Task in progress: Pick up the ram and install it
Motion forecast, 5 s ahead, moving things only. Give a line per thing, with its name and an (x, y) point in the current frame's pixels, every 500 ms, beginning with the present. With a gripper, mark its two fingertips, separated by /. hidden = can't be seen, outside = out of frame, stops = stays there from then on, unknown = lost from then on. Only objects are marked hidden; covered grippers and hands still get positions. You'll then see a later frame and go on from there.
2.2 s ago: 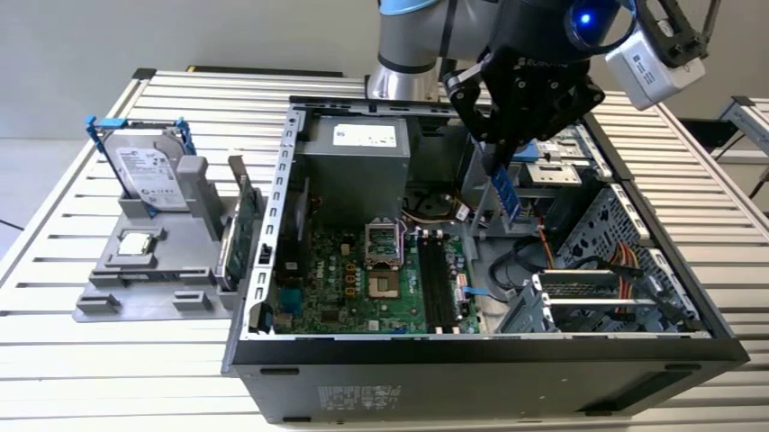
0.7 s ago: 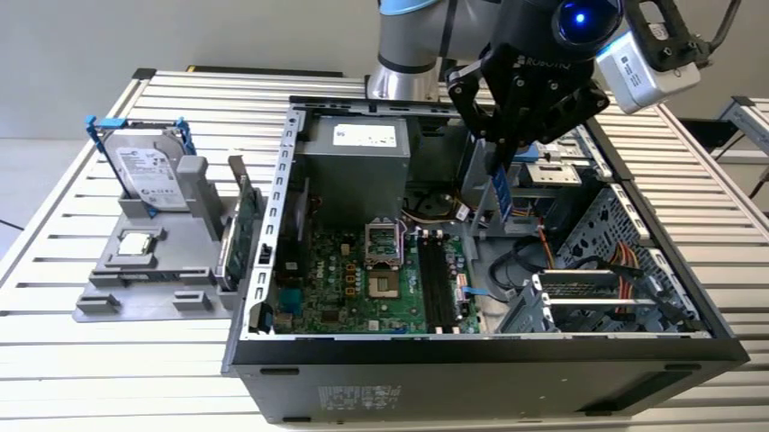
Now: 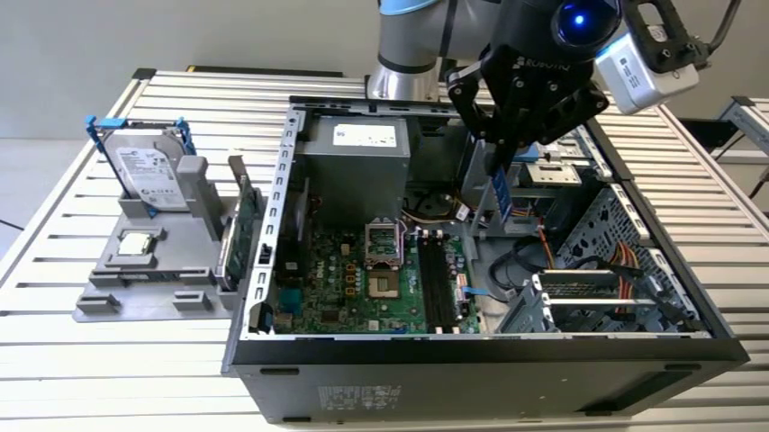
blue RAM stick: (501, 190) (500, 192) (500, 194) (499, 195) (498, 196) (498, 198) (497, 199) (497, 200) (496, 201) stops
gripper: (495, 169)/(495, 169) (494, 171)/(494, 171) (494, 173)/(494, 173) (493, 175)/(493, 175) (493, 177)/(493, 177) (492, 178)/(492, 178) (492, 179)/(492, 179) (492, 179)/(492, 179) (491, 181)/(491, 181) stops

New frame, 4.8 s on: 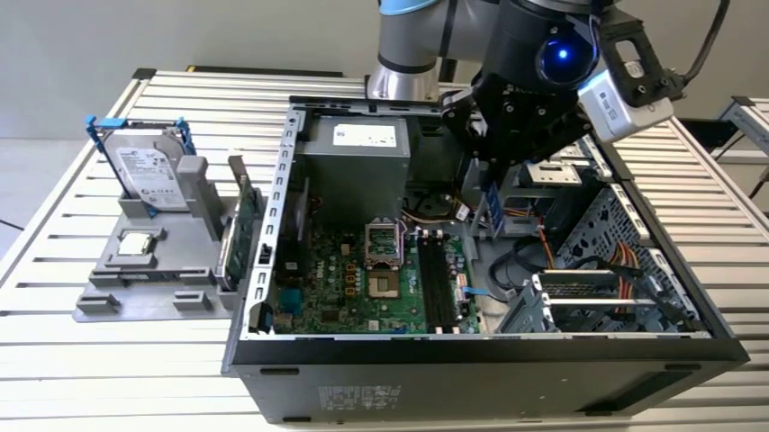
blue RAM stick: (494, 205) (492, 208) (491, 211) (489, 214) (487, 217) (485, 220) (483, 224) (481, 226) (479, 230) (478, 234) (477, 237)
gripper: (489, 185)/(489, 185) (487, 188)/(487, 188) (486, 190)/(486, 190) (485, 193)/(485, 193) (482, 197)/(482, 197) (480, 200)/(480, 200) (479, 203)/(479, 203) (478, 206)/(478, 206) (476, 210)/(476, 210) (475, 214)/(475, 214) (474, 217)/(474, 217)

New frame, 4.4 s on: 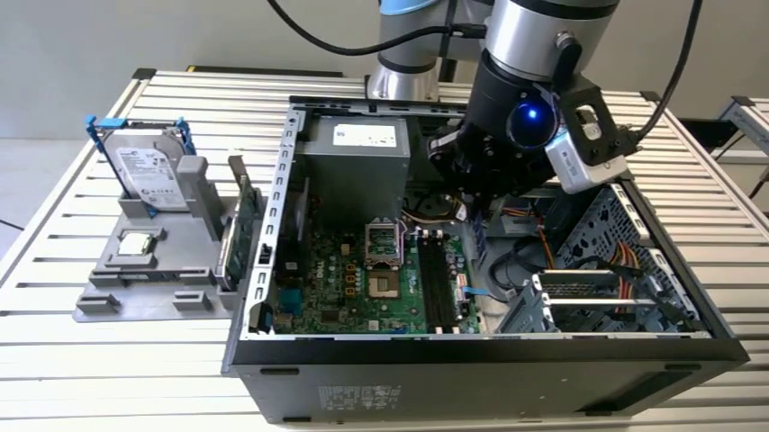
blue RAM stick: (478, 233) (477, 236) (475, 240) (474, 243) (473, 247) (472, 250) (470, 253) (469, 256) (468, 260) stops
gripper: (475, 213)/(475, 213) (474, 217)/(474, 217) (473, 220)/(473, 220) (472, 222)/(472, 222) (471, 225)/(471, 225) (469, 228)/(469, 228) (468, 231)/(468, 231) (468, 234)/(468, 234) (467, 237)/(467, 237) stops

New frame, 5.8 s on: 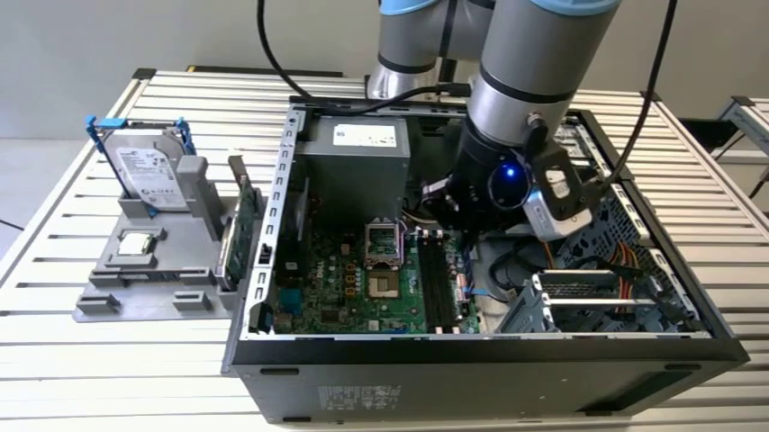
blue RAM stick: (465, 266) (464, 269) (464, 271) (464, 273) (463, 274) (461, 275) (461, 275) (461, 277) stops
gripper: (464, 245)/(464, 245) (464, 247)/(464, 247) (463, 249)/(463, 249) (462, 251)/(462, 251) (462, 252)/(462, 252) (461, 254)/(461, 254) stops

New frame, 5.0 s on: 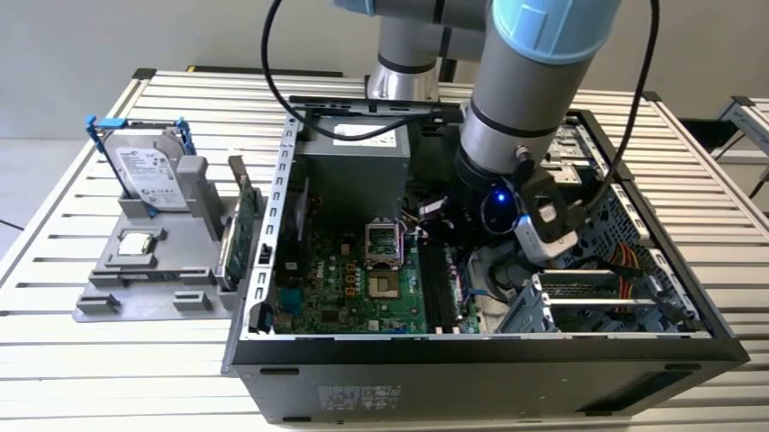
gripper: (460, 260)/(460, 260) (459, 261)/(459, 261) (459, 262)/(459, 262) (458, 263)/(458, 263) (458, 265)/(458, 265) (457, 267)/(457, 267) (456, 270)/(456, 270) (454, 271)/(454, 271) stops

